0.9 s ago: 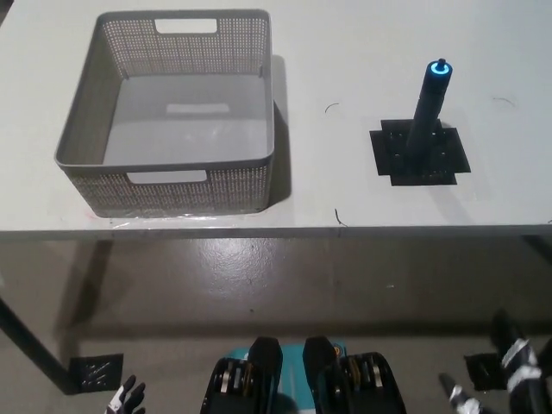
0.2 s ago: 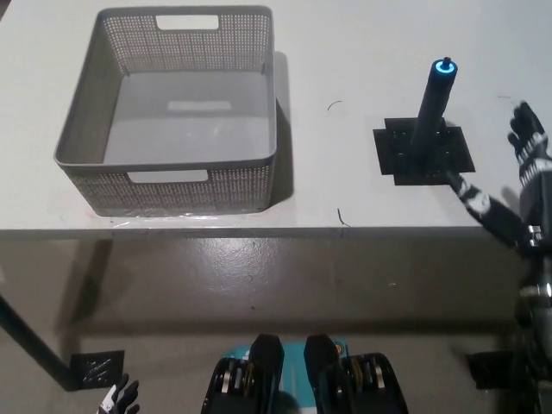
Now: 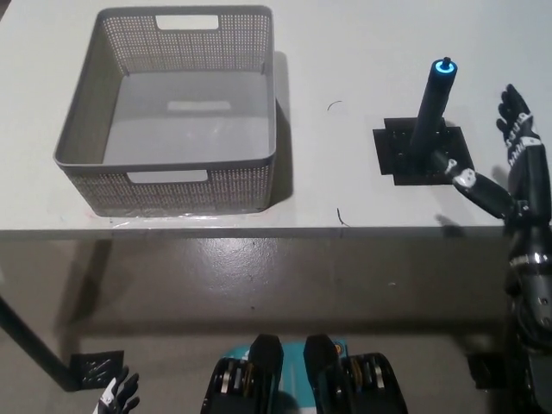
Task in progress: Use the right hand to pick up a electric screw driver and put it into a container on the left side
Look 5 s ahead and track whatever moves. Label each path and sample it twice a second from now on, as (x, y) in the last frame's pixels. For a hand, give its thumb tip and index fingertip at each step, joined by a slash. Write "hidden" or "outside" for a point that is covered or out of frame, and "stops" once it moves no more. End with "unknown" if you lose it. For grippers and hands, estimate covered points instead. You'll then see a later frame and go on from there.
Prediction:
black electric screwdriver: (431, 110) (431, 110) (431, 110) (431, 110) (429, 110) (417, 110) (423, 112) (397, 47) (317, 0) (216, 15) (234, 78)
left robot hand: (155, 412)/(126, 367) (155, 412)/(124, 369) (156, 412)/(126, 374) (159, 412)/(129, 376) (163, 412)/(135, 377) (167, 412)/(140, 372) (166, 412)/(139, 379) (166, 412)/(138, 385) (167, 412)/(140, 388) (171, 412)/(144, 383) (173, 412)/(146, 384)
right robot hand: (433, 154)/(510, 85) (410, 160)/(471, 108) (399, 154)/(455, 109) (406, 134)/(459, 97) (403, 93)/(445, 72) (390, 112)/(390, 85) (400, 105)/(405, 82) (373, 28)/(375, 6) (289, 0)/(298, 0) (184, 0)/(186, 0) (210, 60)/(207, 41)

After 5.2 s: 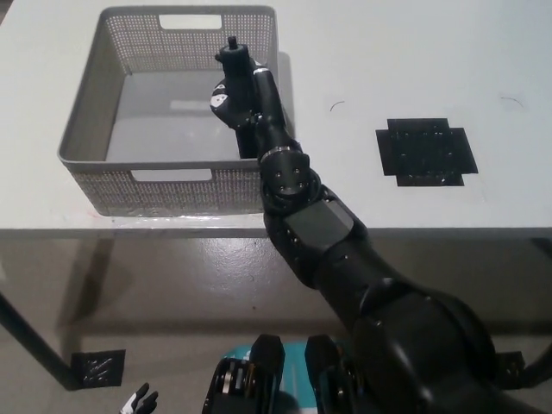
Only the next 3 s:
black electric screwdriver: (241, 103) (229, 120) (222, 125) (233, 120) (244, 119) stops
left robot hand: (173, 412)/(147, 384) (180, 412)/(155, 379) (183, 412)/(158, 383) (182, 412)/(158, 390) (183, 412)/(159, 394) outside (172, 412)/(147, 395)
right robot hand: (220, 84)/(216, 57) (196, 79)/(231, 38) (210, 86)/(259, 31) (277, 80)/(333, 17) (363, 168)/(428, 96) (437, 365)/(495, 297) (435, 408)/(476, 360)

